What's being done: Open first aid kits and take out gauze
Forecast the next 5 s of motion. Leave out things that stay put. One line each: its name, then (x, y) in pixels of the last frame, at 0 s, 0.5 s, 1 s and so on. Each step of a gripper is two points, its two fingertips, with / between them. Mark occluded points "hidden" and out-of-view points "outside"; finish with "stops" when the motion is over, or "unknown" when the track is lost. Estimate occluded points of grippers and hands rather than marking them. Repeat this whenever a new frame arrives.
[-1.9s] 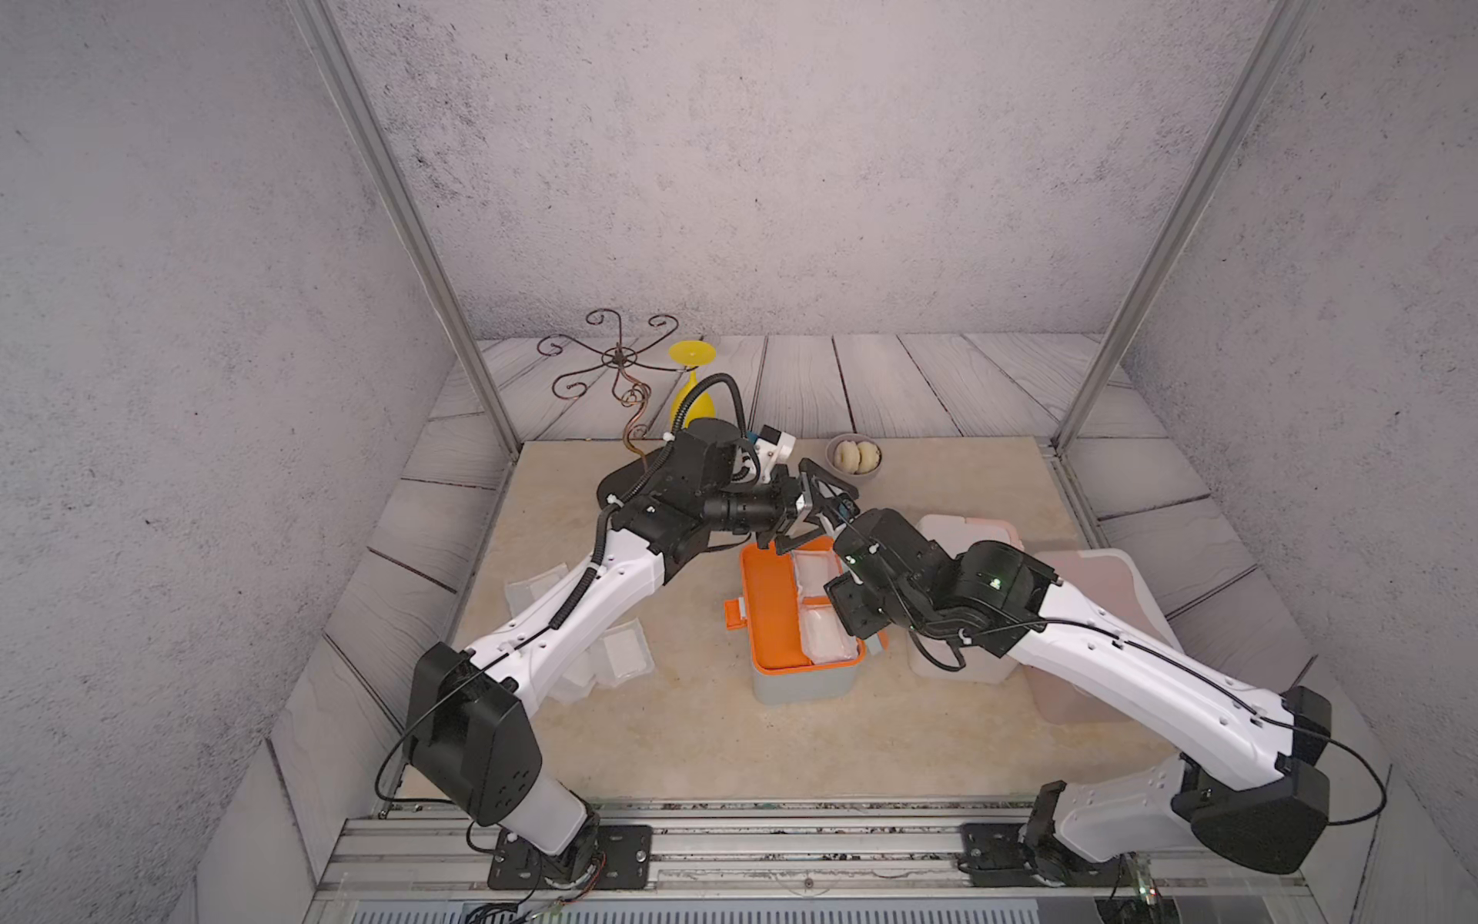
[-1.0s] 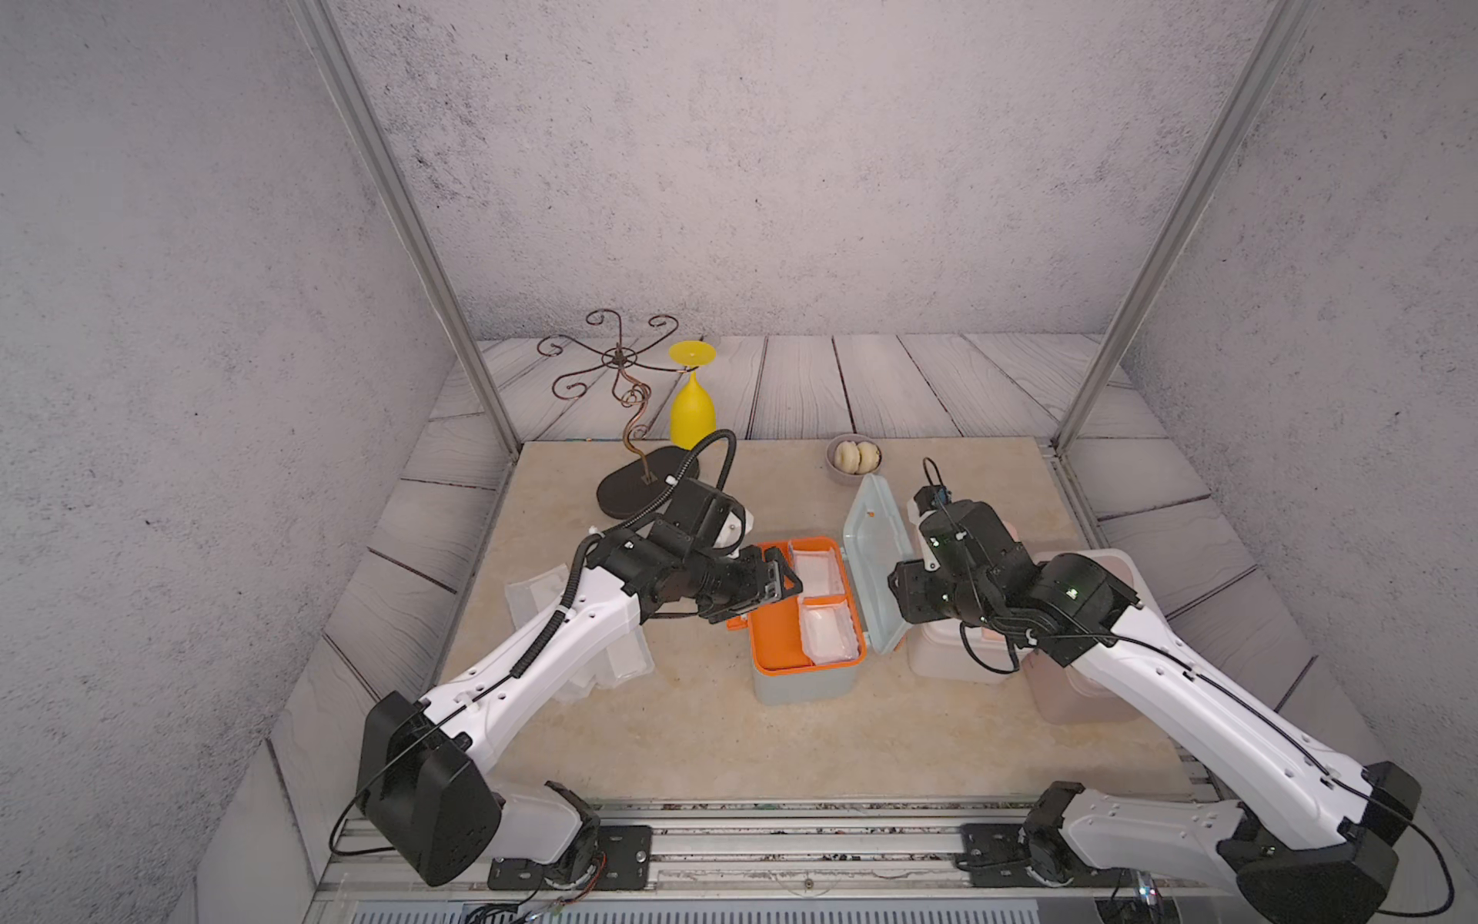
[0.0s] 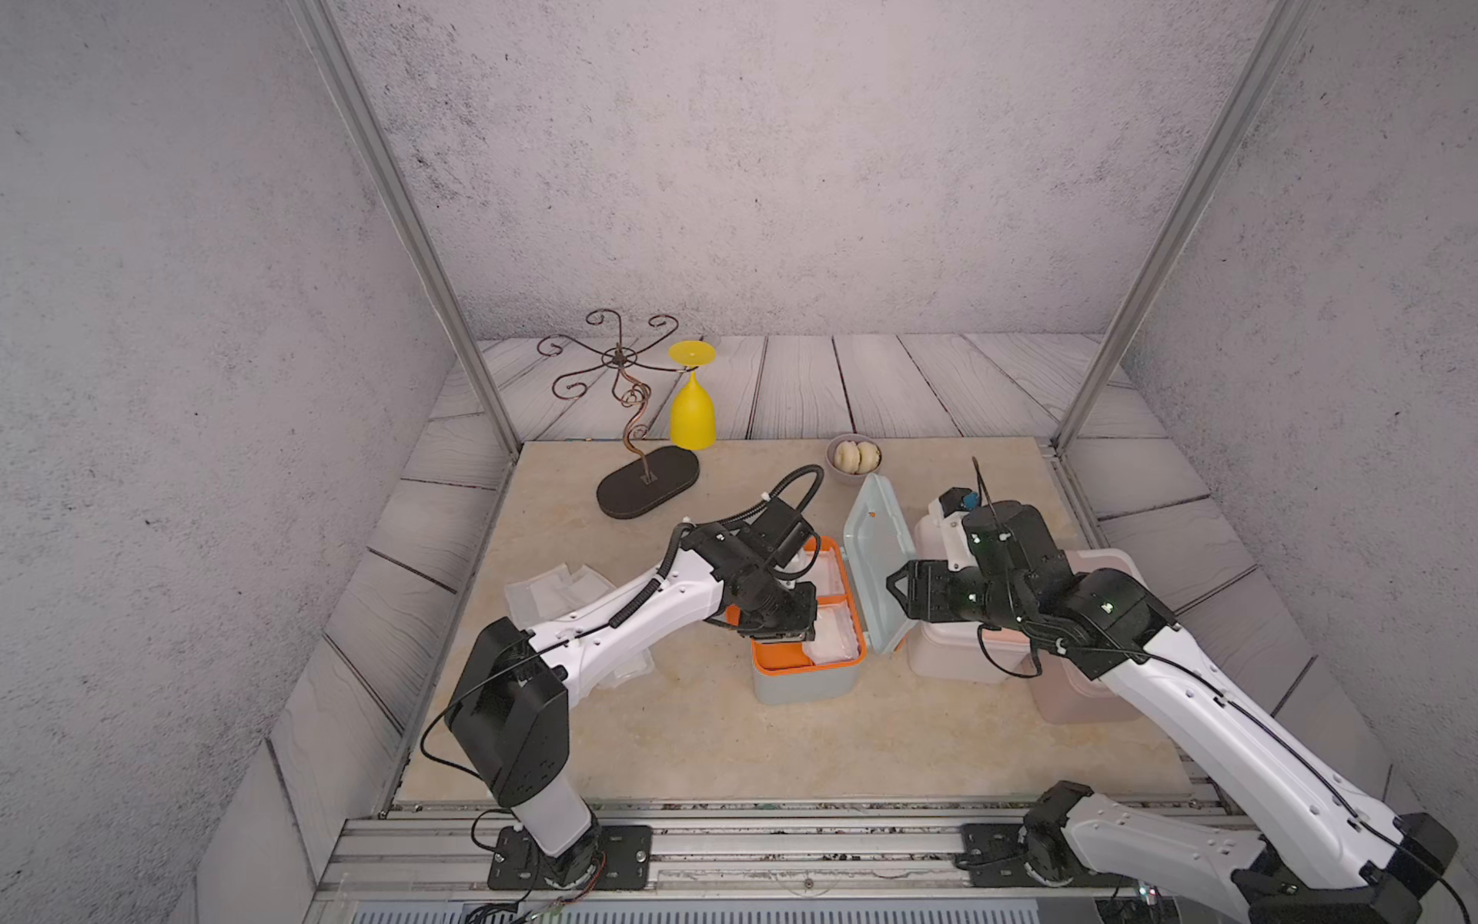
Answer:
white gauze packet: (827, 633) (815, 604) (702, 539) (634, 545) (619, 550) hidden hidden (619, 550) (619, 550) (619, 550) hidden
white gauze packet: (817, 573) (817, 573) (817, 573) (817, 573) (817, 573) (817, 573) (817, 573) (818, 573) (817, 568) (806, 550) (677, 564)
robot's left gripper: (801, 639)/(814, 638) (806, 624)/(807, 624) (678, 551)/(679, 551) (621, 550)/(622, 550) (607, 552)/(607, 551) (599, 545)/(623, 529) (737, 545)/(768, 541) (789, 567)/(814, 569) (800, 575)/(801, 575) (785, 540)/(787, 540) (655, 561)/(656, 561)

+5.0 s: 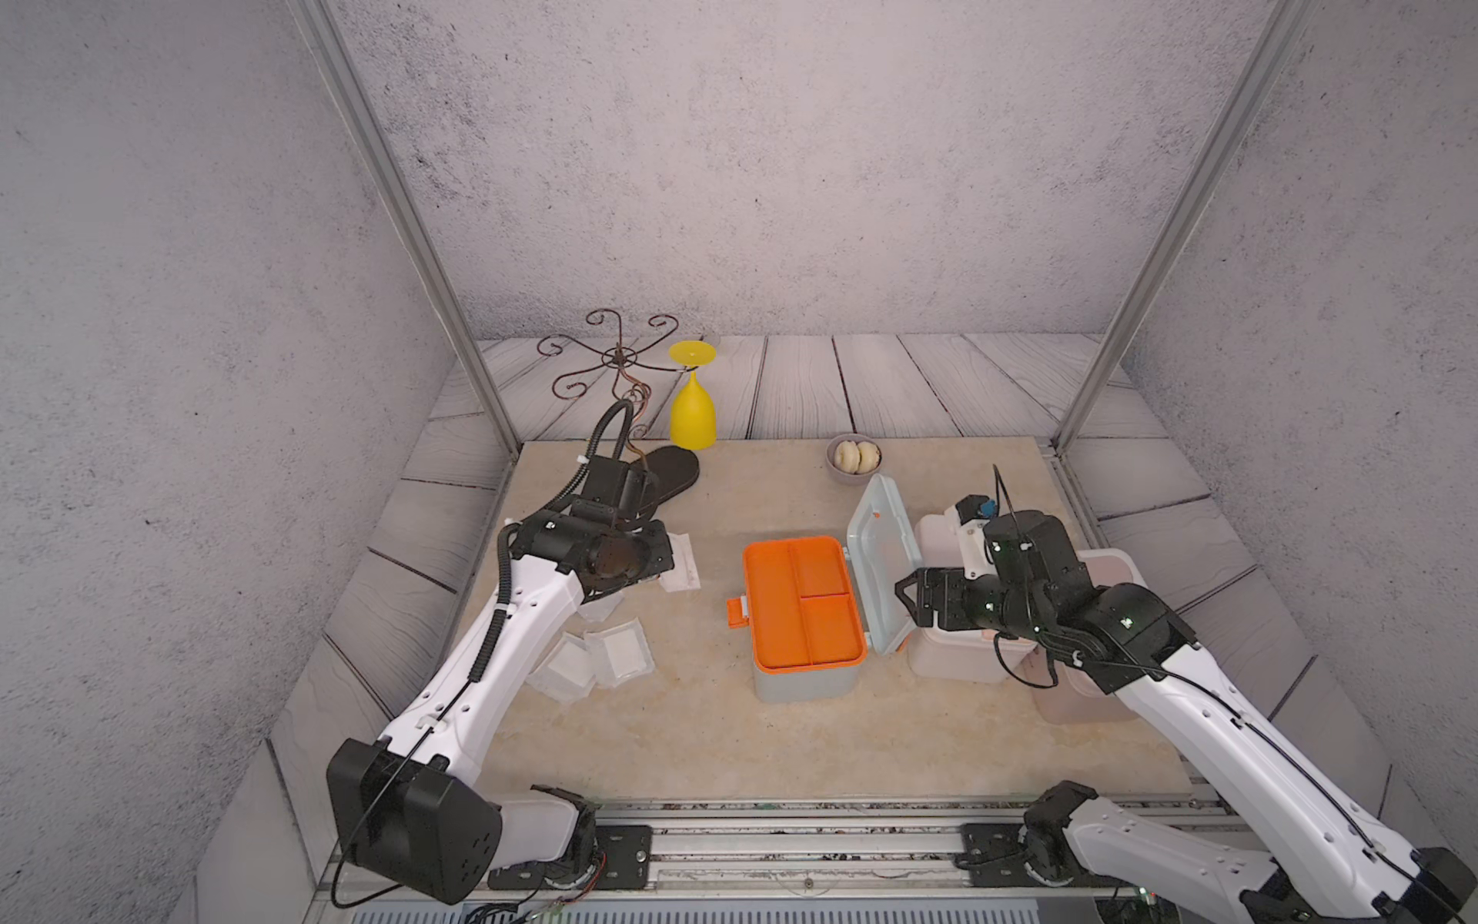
orange divided tray: (804, 605) (804, 605) (804, 605) (804, 605) (804, 605) (802, 604) (803, 603) (801, 588) (760, 516) (770, 531) (806, 589)
white gauze packet: (677, 564) (656, 617) (659, 615) (661, 614) (661, 614) hidden hidden (661, 614) stops
robot's left gripper: (655, 561)/(656, 561) (640, 611)/(640, 610) (622, 621)/(651, 608) (722, 578)/(760, 574) (796, 598)/(827, 603) (796, 617)/(810, 620) (801, 616)/(803, 617) (799, 599)/(801, 599) (765, 533)/(767, 533) (775, 549)/(777, 549) (805, 597)/(807, 597)

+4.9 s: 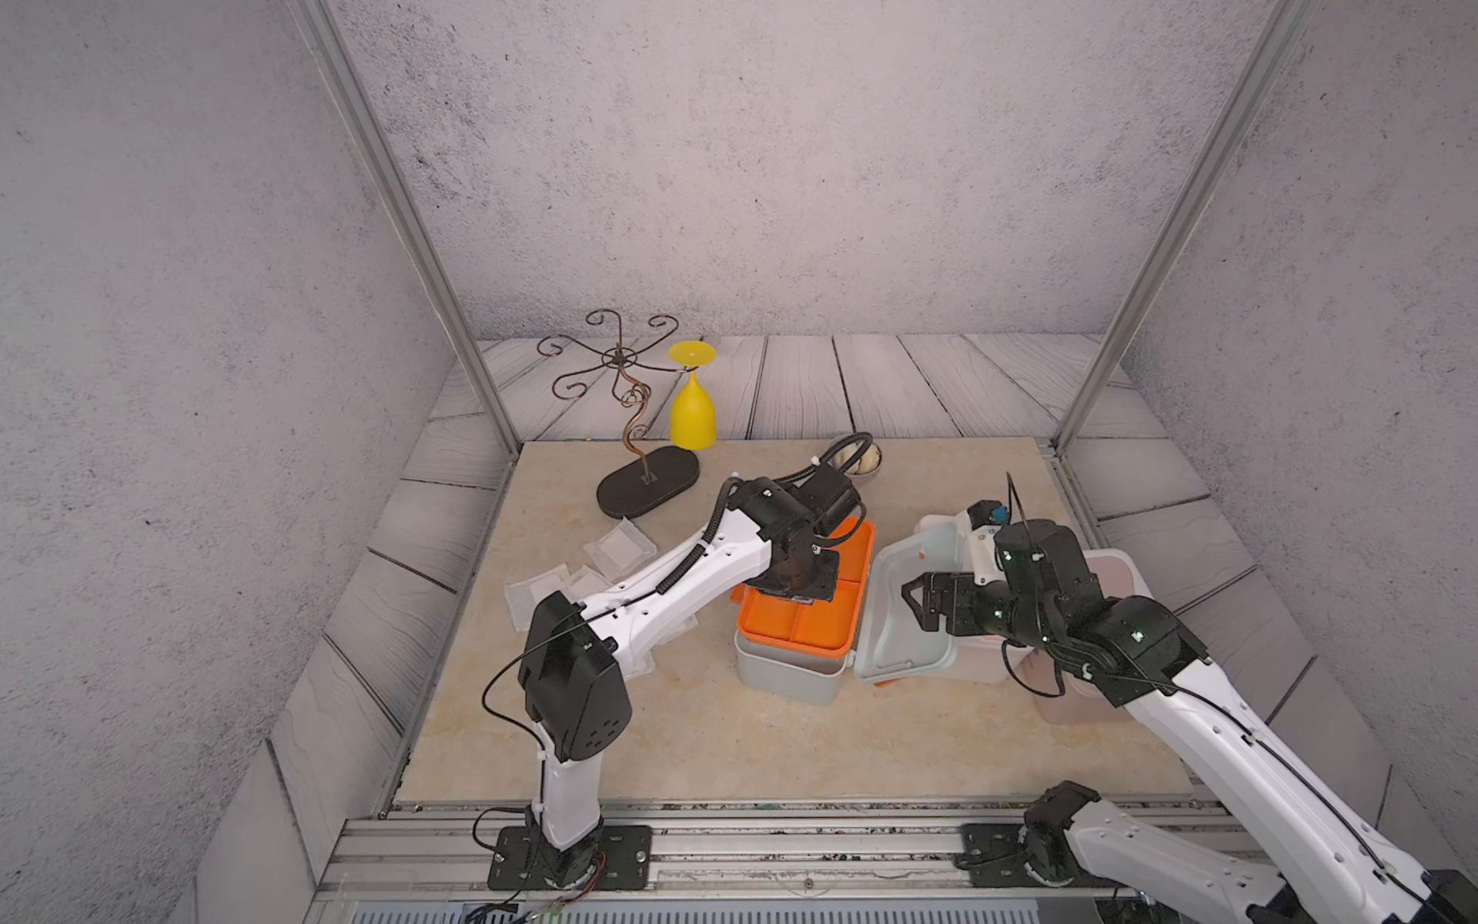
robot's left gripper: (806, 594)/(808, 594) (801, 605)/(803, 605) (802, 610)/(804, 611) (796, 617)/(798, 617) (788, 617)/(806, 622) (759, 579)/(807, 578) (725, 626)/(765, 603) (741, 626)/(776, 601) (742, 628)/(777, 604) (687, 619)/(725, 593) (681, 613)/(713, 588)
robot's right gripper: (905, 589)/(962, 589) (906, 589)/(963, 589) (906, 590)/(963, 590) (906, 590)/(963, 590) (906, 591)/(963, 591) (898, 588)/(953, 589) (882, 580)/(934, 583) (844, 561)/(886, 569) (823, 551)/(858, 562) (795, 557)/(829, 569) (777, 577)/(805, 579)

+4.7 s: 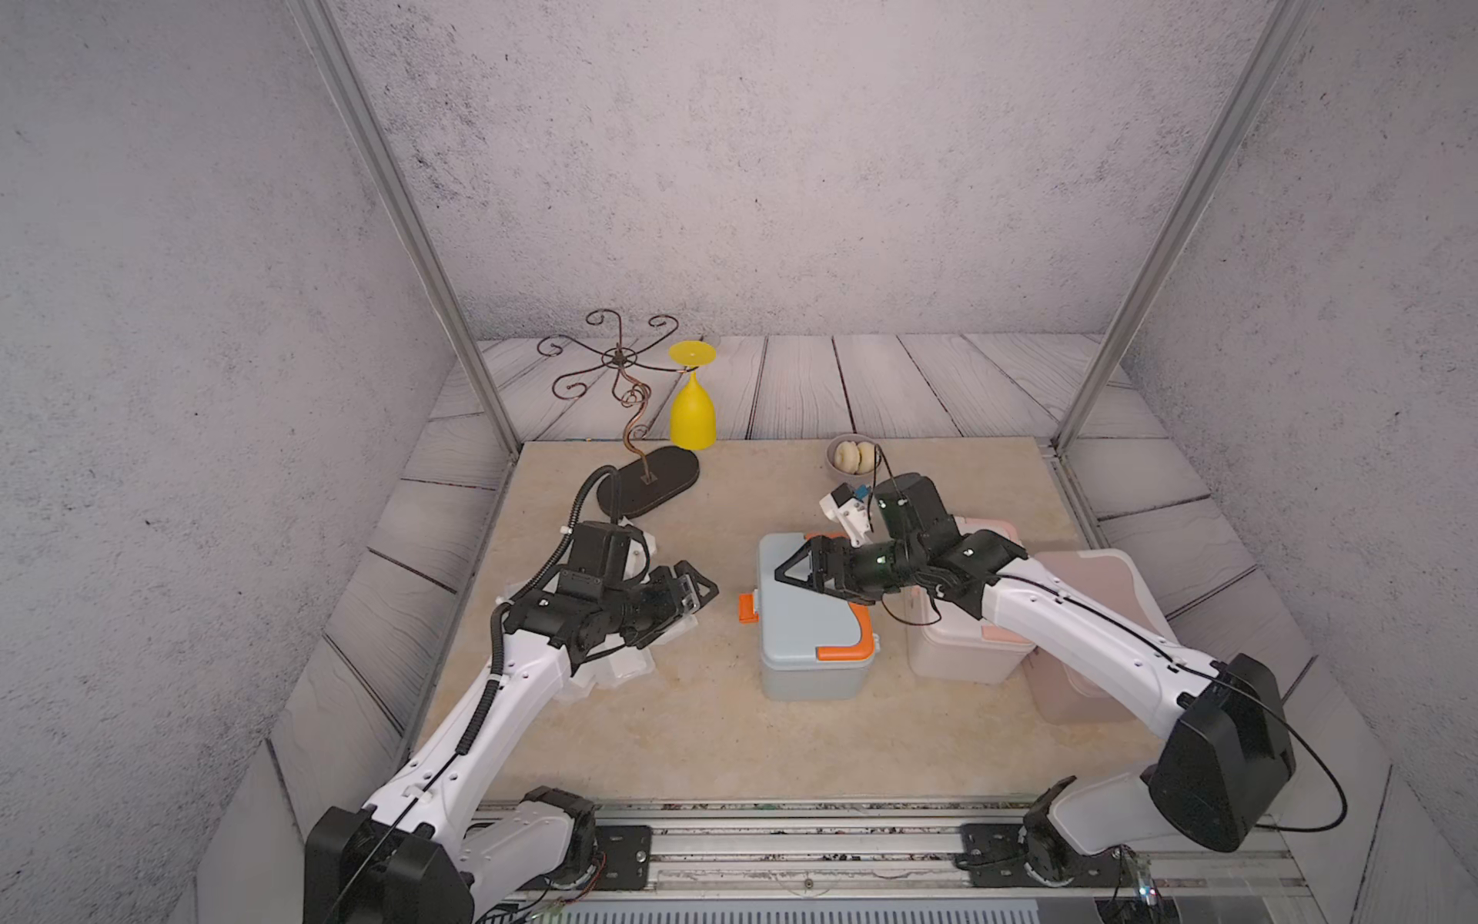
robot's left gripper: (679, 616)/(716, 590) (689, 617)/(713, 597) (695, 624)/(716, 607) (702, 628)/(720, 613) (728, 634)/(742, 619) (738, 632)/(745, 616) (714, 613)/(729, 573) (744, 608)/(755, 568) (763, 597)/(771, 562) (759, 602)/(769, 566) (756, 610)/(767, 573)
robot's right gripper: (777, 574)/(813, 585) (788, 584)/(805, 581) (782, 606)/(797, 600) stops

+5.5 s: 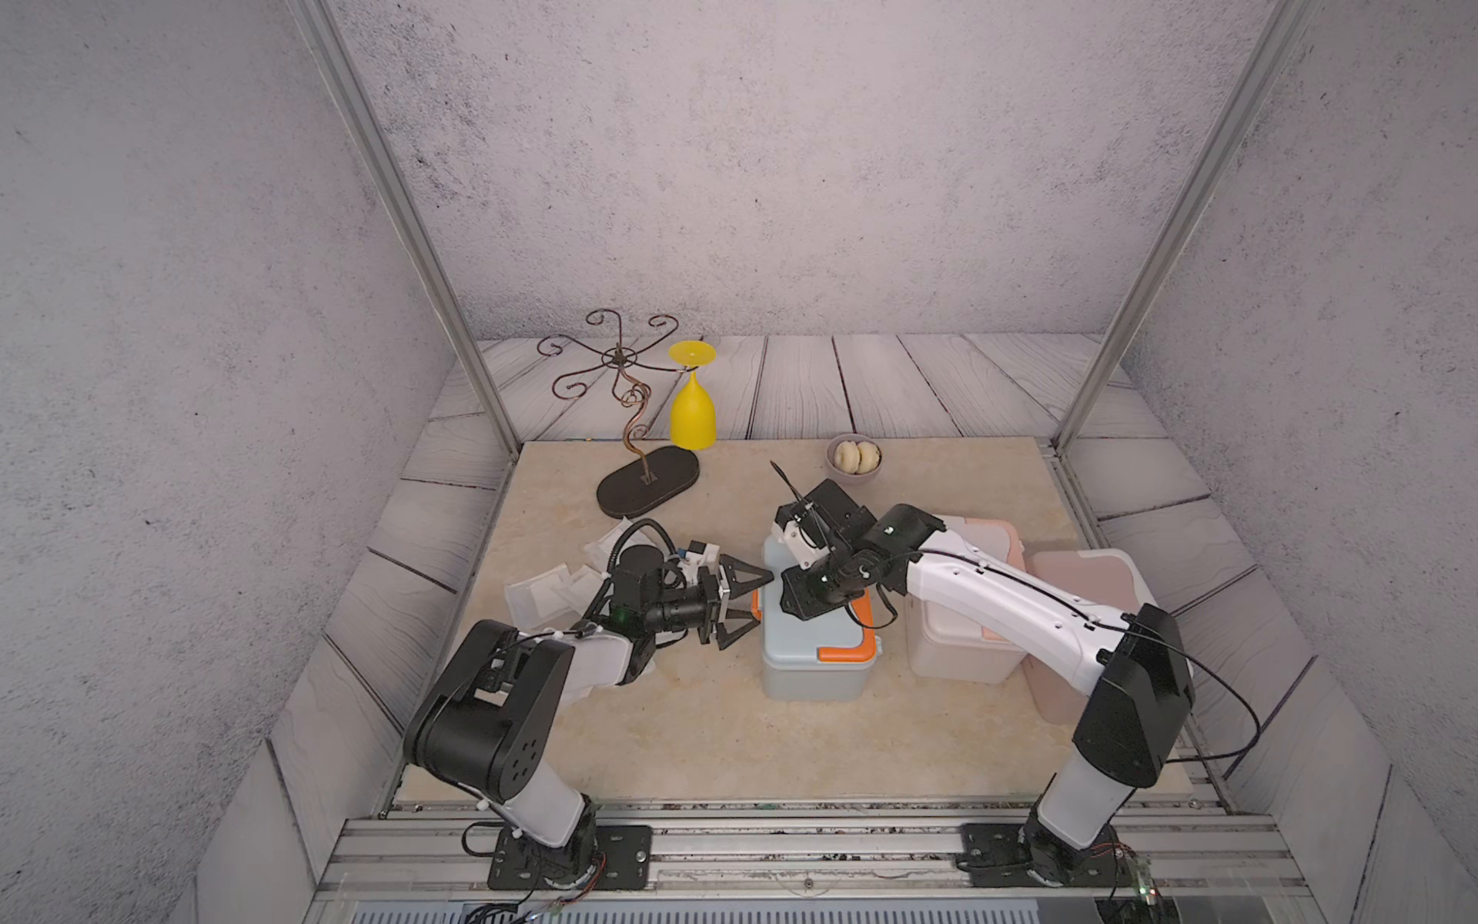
robot's left gripper: (763, 616)/(773, 576) (769, 603)/(770, 561) (764, 608)/(766, 565) (753, 605)/(755, 562) (752, 605)/(756, 566) (743, 580)/(745, 576) (757, 599)/(761, 596) stops

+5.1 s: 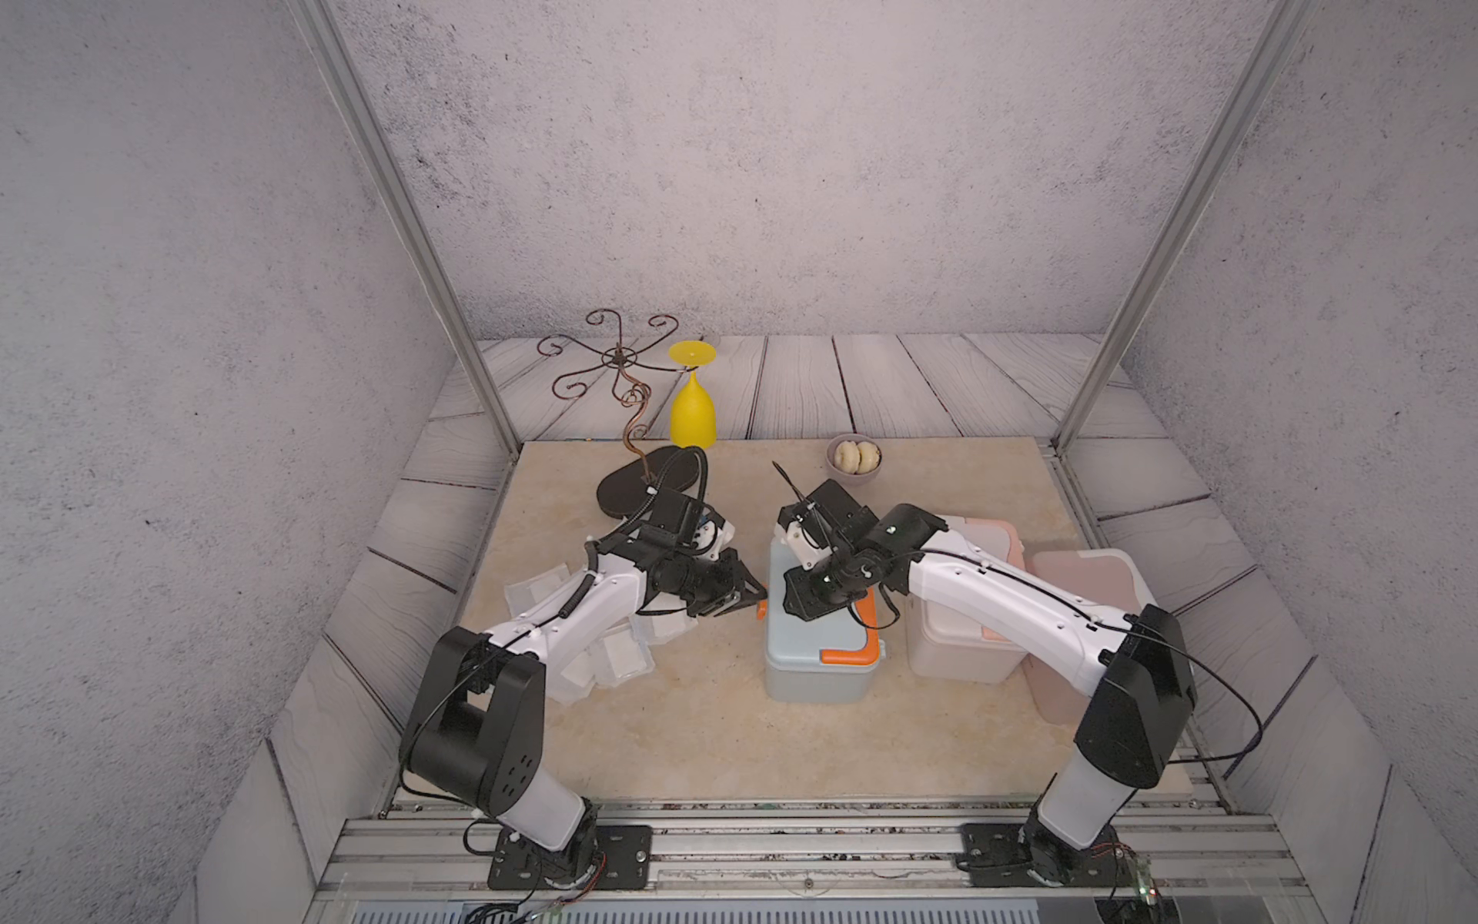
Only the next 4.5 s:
robot's left gripper: (759, 601)/(767, 596) (767, 600)/(774, 593) (760, 609)/(774, 594) (752, 607)/(777, 583) (772, 602)/(797, 578) (738, 592)/(764, 567) (662, 554)/(713, 535) (581, 565)/(643, 549) (560, 582)/(621, 576) (548, 570)/(607, 560)
robot's right gripper: (784, 610)/(799, 605) (785, 609)/(799, 604) (787, 608)/(807, 602) (849, 577)/(892, 574) (831, 597)/(872, 603) (822, 572)/(873, 576) (927, 520)/(993, 517) (955, 538)/(1019, 539) (984, 520)/(1046, 529) (992, 509)/(1054, 519)

